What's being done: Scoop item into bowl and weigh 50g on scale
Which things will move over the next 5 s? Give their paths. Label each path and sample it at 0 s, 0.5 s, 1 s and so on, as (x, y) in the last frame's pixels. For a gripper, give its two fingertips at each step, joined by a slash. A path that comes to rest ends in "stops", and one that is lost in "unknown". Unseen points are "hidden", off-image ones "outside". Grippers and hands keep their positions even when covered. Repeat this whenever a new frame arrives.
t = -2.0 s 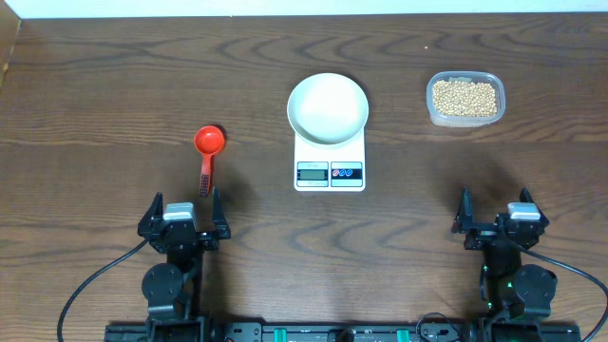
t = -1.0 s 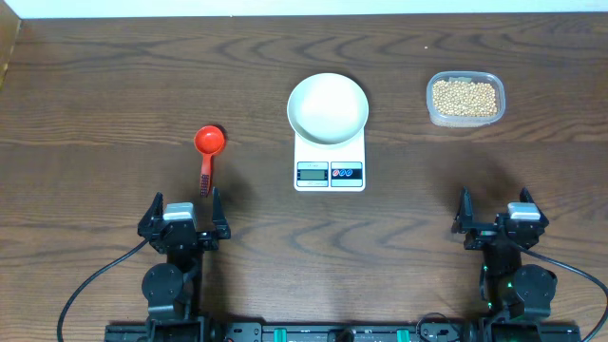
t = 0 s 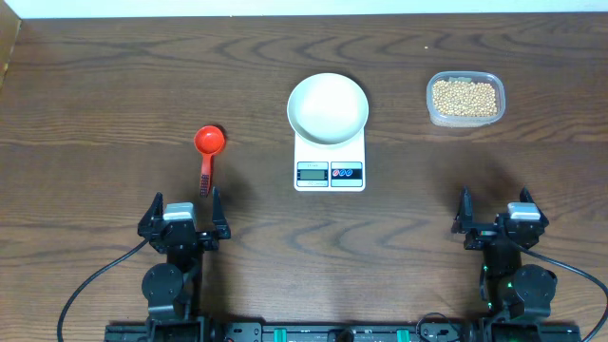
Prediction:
robot's left gripper: (162, 194)/(214, 192) (162, 194)/(214, 192) (162, 194)/(214, 192) (162, 194)/(214, 192) (162, 194)/(214, 192) (162, 194)/(214, 192) (162, 194)/(214, 192) (162, 195)/(214, 193) (148, 165)/(205, 164) (150, 124)/(206, 126) (164, 110)/(216, 113)

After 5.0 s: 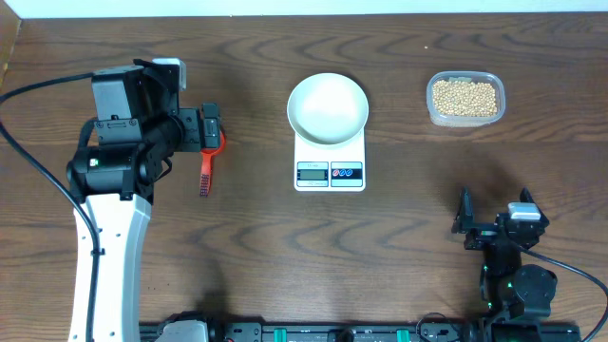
red measuring scoop: (208, 153) (208, 153) (208, 153) (208, 153) (208, 153) (208, 153) (208, 153) (208, 153) (210, 150) (202, 118) (203, 100)
robot's left gripper: (164, 110)/(216, 113) (167, 110)/(219, 113) (150, 101)/(204, 101) (154, 104)/(203, 101) (168, 119)/(202, 115) (182, 131)/(201, 128) (188, 131)/(202, 129) (191, 138)/(205, 136) (199, 141)/(201, 141) (189, 118)/(190, 117) (179, 97)/(179, 96)

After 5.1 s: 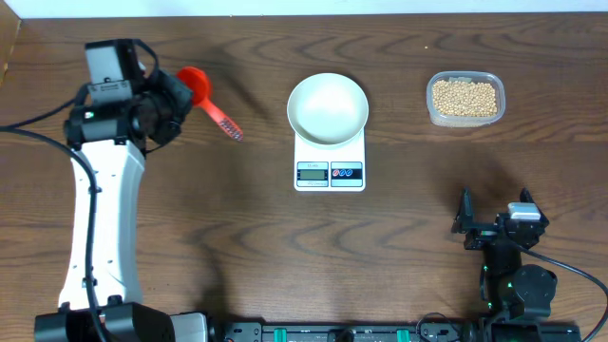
red measuring scoop: (203, 98) (263, 103) (274, 102) (279, 93) (283, 83) (284, 78) (282, 87) (280, 105) (279, 120) stops
robot's left gripper: (188, 99)/(189, 98) (243, 103)/(244, 102) (255, 101)/(256, 100) (255, 96)/(256, 94) (269, 86)/(270, 84) (266, 77)/(266, 76) (261, 107)/(262, 105) (258, 127)/(258, 125) (258, 130)/(258, 128) (265, 130)/(265, 129) (265, 130)/(265, 129)
robot's right gripper: (465, 189)/(520, 191) (466, 189)/(522, 191) (436, 198)/(487, 185) (420, 208)/(465, 180) (410, 170)/(442, 134) (349, 105)/(365, 75) (316, 120)/(327, 95) (305, 118)/(310, 116) (295, 128)/(299, 129) (287, 133)/(290, 134) (293, 124)/(295, 125)

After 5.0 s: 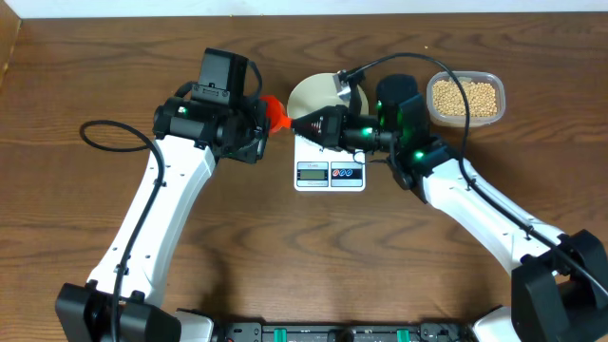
red measuring scoop: (282, 120) (282, 120) (282, 120) (283, 121) (306, 112) (339, 94) (379, 81) (439, 84) (499, 86) (511, 87) (508, 93)
robot's left gripper: (265, 130)/(265, 129) (265, 130)/(265, 129) (265, 130)/(265, 128) (264, 134)/(266, 124) (257, 143)/(267, 113) (233, 129)/(253, 105) (230, 112)/(257, 100) (279, 130)/(300, 127) (342, 172)/(343, 172) (343, 175)/(344, 175) (334, 170)/(335, 170)
robot's right gripper: (293, 124)/(295, 125) (295, 123)/(296, 124) (295, 125)/(296, 126) (295, 126)/(295, 126) (321, 114)/(321, 114) (349, 100)/(349, 100) (396, 77)/(396, 77) (504, 85)/(504, 85) (512, 90)/(512, 90) (512, 91)/(512, 91) (510, 96)/(510, 96)

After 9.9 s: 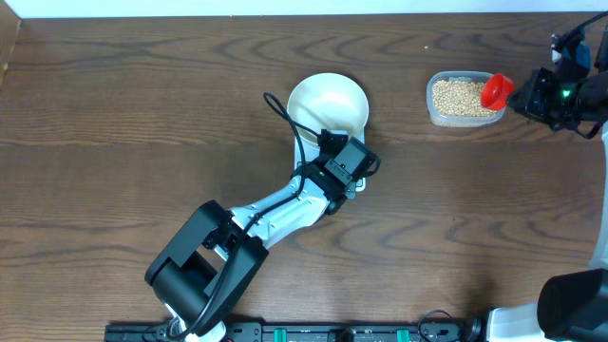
red measuring scoop: (508, 96) (508, 96) (508, 96) (508, 96) (508, 96) (508, 96) (514, 76) stops
robot's left gripper: (330, 172)/(331, 172) (332, 168)/(334, 168) (337, 170)/(338, 170) (337, 169)/(338, 170) (337, 168)/(338, 168) (334, 171)/(335, 172) (317, 163)/(319, 163) (296, 170)/(297, 171) (302, 180)/(303, 180) (297, 185)/(298, 185) (296, 192)/(297, 192)
robot's right gripper: (510, 99)/(510, 99) (510, 99)/(510, 99) (510, 99)/(510, 99) (510, 99)/(510, 99) (510, 99)/(510, 99) (510, 99)/(510, 99) (517, 77)/(517, 77) stops

